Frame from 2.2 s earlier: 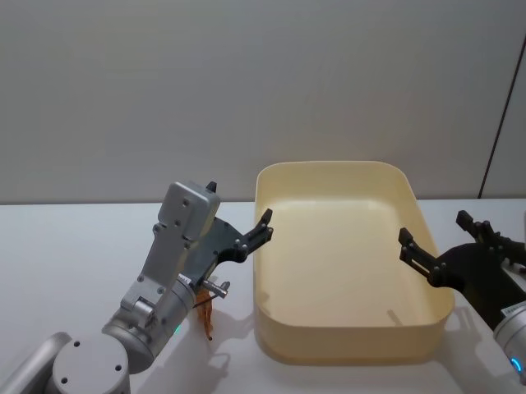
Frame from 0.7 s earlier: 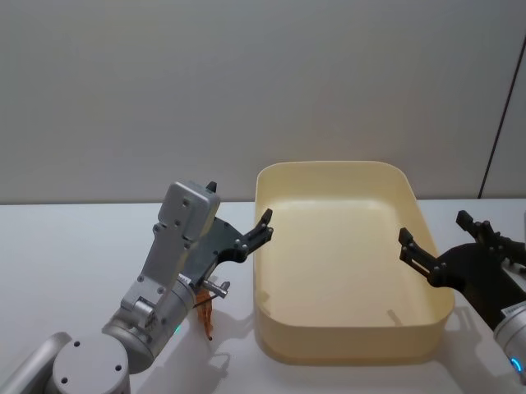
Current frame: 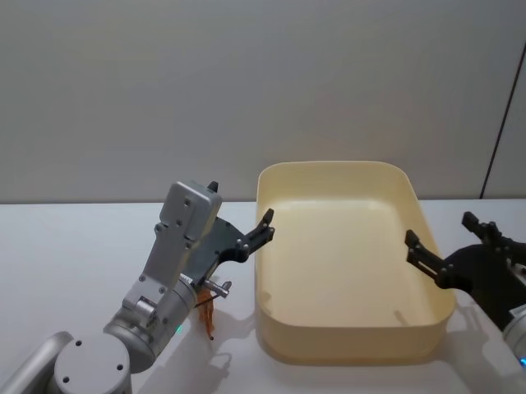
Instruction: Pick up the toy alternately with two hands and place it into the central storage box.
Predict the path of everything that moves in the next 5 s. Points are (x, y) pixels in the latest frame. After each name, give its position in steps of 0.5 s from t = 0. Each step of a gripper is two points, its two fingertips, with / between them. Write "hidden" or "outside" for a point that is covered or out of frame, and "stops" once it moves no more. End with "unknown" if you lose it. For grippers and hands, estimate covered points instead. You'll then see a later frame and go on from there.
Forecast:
yellow toy cow: hidden (506, 299) (506, 299) (506, 299) (506, 298) (503, 290) (495, 253) (474, 194) (429, 188) (381, 237) (360, 259)
right gripper: (408, 231)/(467, 213) (446, 239)/(501, 220) (472, 270)/(515, 250) (492, 295)/(524, 275) (492, 299)/(524, 282) (494, 293)/(518, 282) (485, 256)/(510, 246) (463, 197)/(488, 187) (420, 178)/(445, 167) (381, 197)/(415, 181) (403, 198)/(450, 178)

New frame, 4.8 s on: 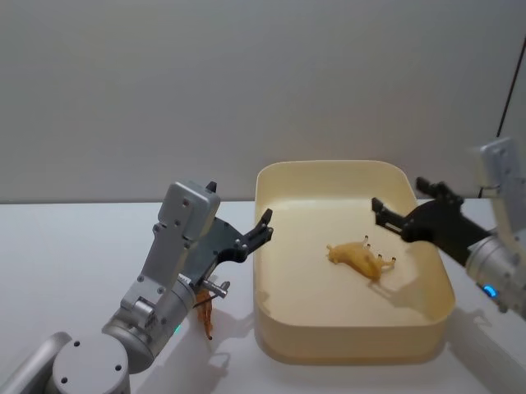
black toy panther: hidden (512, 252) (512, 252) (512, 252) (512, 252) (512, 251) (506, 247) (500, 215) (473, 190) (432, 180) (402, 201)
right gripper: (374, 199)/(419, 179) (446, 195)/(495, 178) (505, 215)/(524, 198) (523, 252)/(524, 234) (508, 259)/(524, 242) (499, 259)/(524, 248) (498, 253)/(521, 244) (493, 223)/(515, 214) (465, 198)/(488, 189) (423, 188)/(447, 177) (392, 182)/(422, 168)

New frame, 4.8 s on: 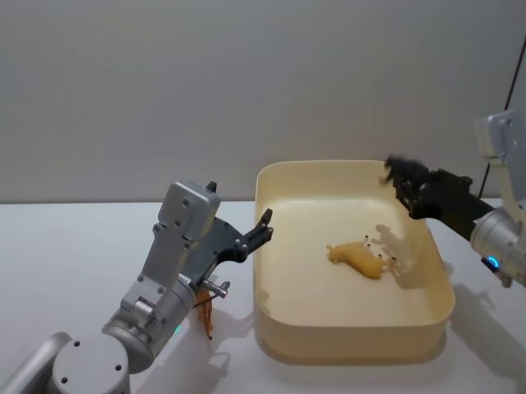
black toy panther: (408, 174) (394, 241) (382, 294) stops
orange toy tiger: (201, 292) (201, 292) (201, 292) (201, 292) (201, 292) (201, 292) (201, 290) (208, 284) (208, 273) (211, 244) (240, 227)
left gripper: (213, 183)/(270, 210) (215, 183)/(271, 210) (210, 188)/(267, 215) (178, 221)/(238, 240) (165, 263)/(223, 282) (182, 277)/(235, 292) (187, 284)/(230, 296) (195, 292)/(220, 297) (195, 285)/(215, 288) (197, 256)/(218, 260) (224, 237)/(244, 243)
right gripper: (398, 182)/(423, 171) (382, 181)/(420, 165) (370, 180)/(417, 160) stops

